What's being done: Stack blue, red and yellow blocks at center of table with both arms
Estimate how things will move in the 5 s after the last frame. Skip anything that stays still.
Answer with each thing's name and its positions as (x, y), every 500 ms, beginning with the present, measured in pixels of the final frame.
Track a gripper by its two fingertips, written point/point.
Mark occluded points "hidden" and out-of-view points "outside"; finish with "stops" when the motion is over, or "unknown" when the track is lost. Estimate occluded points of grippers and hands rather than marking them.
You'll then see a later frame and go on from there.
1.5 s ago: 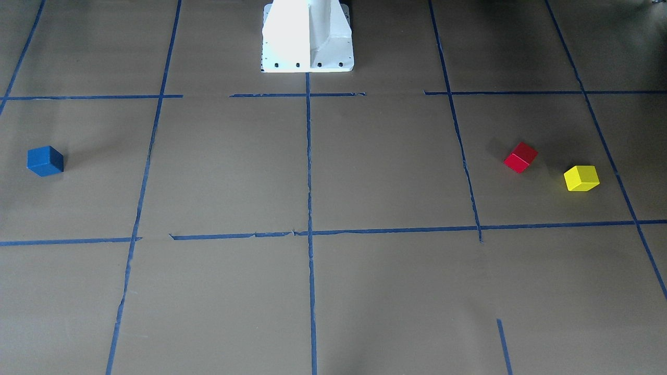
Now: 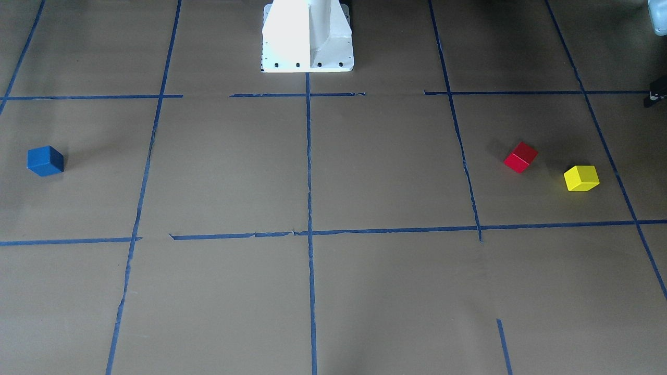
blue block: (45, 160) (45, 160) (45, 160) (45, 160) (45, 160) (45, 160) (103, 162) (237, 159) (295, 158) (303, 159) (310, 160)
robot's right gripper: outside outside (41, 137)/(2, 150) (63, 151)/(25, 165) (68, 156)/(32, 168) (73, 163)/(51, 172) (130, 163)/(109, 171) (267, 155)/(247, 157) (318, 165)/(298, 164) (322, 164)/(301, 164) (325, 162)/(299, 163)

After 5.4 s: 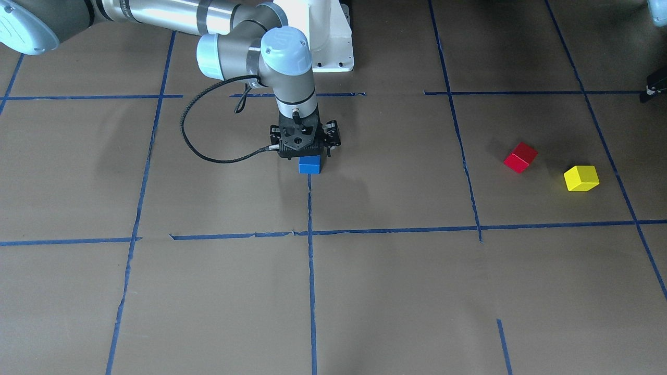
red block: (520, 157) (520, 157) (520, 157) (520, 157) (520, 157) (515, 158) (489, 157) (415, 148) (341, 140) (317, 138) (313, 142)
robot's left gripper: outside/(642, 99) (643, 123)/(605, 112) (576, 148)/(540, 133) (541, 163)/(511, 142) (537, 163)/(508, 142) (532, 165)/(509, 149) (505, 172)/(487, 162) (431, 176)/(411, 169) (351, 146)/(329, 142) (322, 145)/(300, 144) (322, 154)/(300, 153)
robot's right gripper: (330, 156)/(295, 159) (288, 138)/(250, 142) (254, 128)/(215, 133) (253, 129)/(214, 134) (252, 129)/(213, 134) (253, 129)/(214, 134) (248, 130)/(209, 134) (191, 135)/(150, 139) (90, 136)/(46, 144) (50, 132)/(5, 141) (49, 132)/(5, 141)

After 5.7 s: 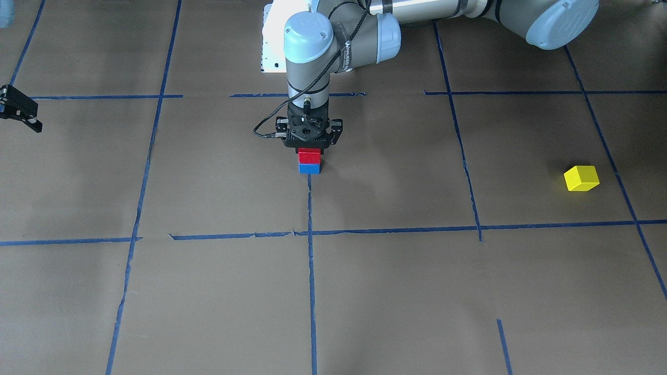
yellow block: (582, 178) (582, 178) (582, 178) (582, 178) (582, 178) (582, 178) (582, 178) (582, 178) (582, 178) (582, 178) (522, 174)
robot's left gripper: (320, 153)/(299, 152) (318, 152)/(296, 151) (324, 146)/(287, 143) (382, 134)/(342, 125) (517, 140)/(475, 129) (606, 161)/(566, 153) (618, 181)/(583, 178) (614, 178)/(581, 177) (598, 176)/(566, 176) (585, 180)/(561, 179) (555, 184)/(534, 181)

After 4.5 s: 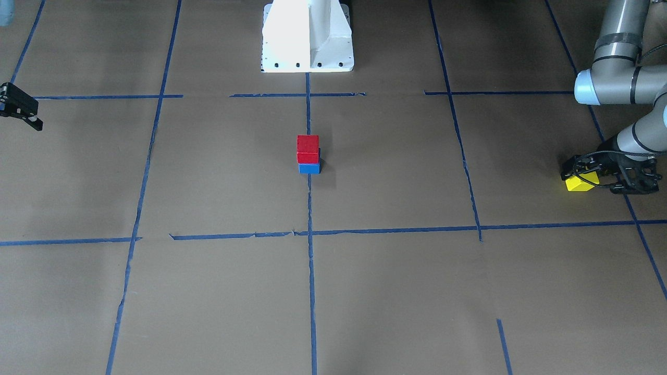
yellow block: (582, 178) (518, 173) (429, 158) (326, 136) (316, 135) (309, 135) stops
robot's left gripper: (584, 180)/(561, 179) (549, 183)/(528, 180) (410, 147)/(388, 145) (336, 138)/(313, 136) (325, 140)/(302, 140) (319, 138)/(297, 138) (317, 136)/(295, 136) (316, 138)/(293, 138) (317, 140)/(295, 140) (324, 136)/(286, 136) (338, 124)/(297, 122)

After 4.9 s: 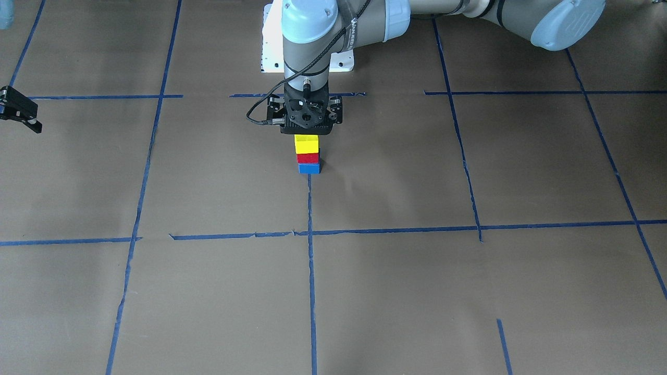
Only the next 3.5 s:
robot's left gripper: (328, 129)/(287, 127) (402, 110)/(359, 105) (542, 106)/(499, 97) outside/(628, 87) outside outside stops
robot's right gripper: (49, 133)/(5, 142) (46, 134)/(2, 144) (17, 133)/outside outside outside outside outside outside

